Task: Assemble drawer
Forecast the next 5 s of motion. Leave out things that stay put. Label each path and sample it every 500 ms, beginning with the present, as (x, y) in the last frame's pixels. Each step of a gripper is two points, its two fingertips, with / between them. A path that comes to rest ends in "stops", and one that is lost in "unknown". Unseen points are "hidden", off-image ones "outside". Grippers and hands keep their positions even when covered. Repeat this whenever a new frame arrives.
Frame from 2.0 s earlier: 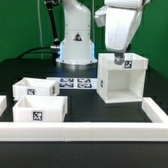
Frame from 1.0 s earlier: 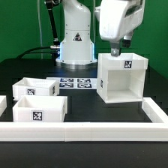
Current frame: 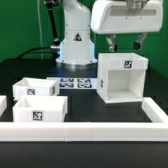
white drawer housing: (122, 77) (122, 77) (122, 77) (122, 77) (118, 78) (108, 78) (106, 84) (105, 88) (104, 88) (104, 88) (111, 87)
gripper: (115, 51)/(135, 49) (117, 52)/(140, 52) (125, 54)/(146, 53) (124, 62)/(145, 60) (125, 62)/(138, 61) (124, 62)/(126, 62) (122, 62)/(123, 62) (123, 70)/(124, 70) (125, 70)/(126, 70) (125, 73)/(127, 73) (128, 73)/(130, 73)

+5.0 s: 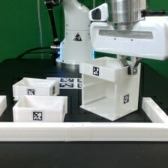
white drawer housing: (111, 87) (120, 88) (127, 91) (130, 95) (133, 98) (134, 100) stops
gripper: (128, 73)/(130, 73) (130, 76)/(131, 76) (138, 78)/(139, 79) (142, 82)/(143, 83) (146, 86)/(147, 87) (145, 86)/(149, 88) (133, 65)/(156, 68) (123, 57)/(148, 58) (80, 62)/(109, 64) (72, 64)/(100, 65) (54, 80)/(83, 82)

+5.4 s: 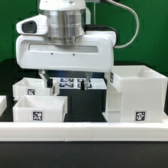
white drawer with knob: (40, 110) (41, 110) (41, 109) (41, 109) (40, 108) (39, 108) (44, 102) (48, 100) (54, 103) (62, 105) (70, 107)
gripper: (51, 87)/(80, 89) (45, 96)/(73, 97) (48, 104)/(75, 106) (48, 109)/(75, 111) (56, 111)/(65, 111) (60, 111)/(62, 111) (65, 101)/(67, 101) (65, 99)/(67, 99) (63, 100)/(64, 100) (61, 101)/(62, 100) (60, 101)/(60, 100)

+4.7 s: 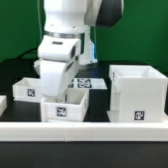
white drawer with knob: (65, 106) (72, 107) (78, 108) (83, 110) (90, 111) (93, 112) (95, 112) (95, 112) (96, 113) stops
gripper: (61, 101)/(62, 100) (60, 101)/(60, 101) (71, 104)/(71, 103) (73, 105)/(73, 104) (78, 106)/(78, 106) (84, 108)/(84, 108) (83, 108)/(83, 108) (83, 109)/(82, 108) (85, 109)/(84, 108) (86, 110)/(86, 110) (87, 110)/(87, 110)

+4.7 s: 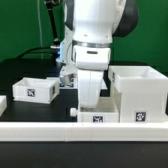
white drawer with knob: (97, 114) (97, 114) (97, 114) (98, 114) (100, 114) (101, 114) stops
gripper: (86, 110)/(86, 110) (86, 110)/(86, 110) (84, 110)/(84, 110) (85, 111)/(85, 110) (87, 111)/(87, 110) (91, 111)/(91, 110) (91, 108)/(91, 99) (76, 92)/(78, 83) (65, 95)/(67, 87) (58, 101)/(59, 91) (55, 106)/(56, 95)

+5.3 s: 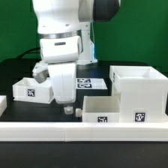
white drawer with knob: (101, 114) (105, 114) (113, 114) (119, 114) (125, 114) (129, 114) stops
gripper: (67, 111)/(67, 99) (80, 114)/(79, 102) (83, 116)/(81, 103) (106, 118)/(101, 104) (109, 118)/(103, 105) (96, 118)/(91, 104) (73, 90)/(73, 84) (64, 88)/(68, 83) (30, 81)/(40, 81) (28, 82)/(40, 81) (25, 78)/(48, 79)

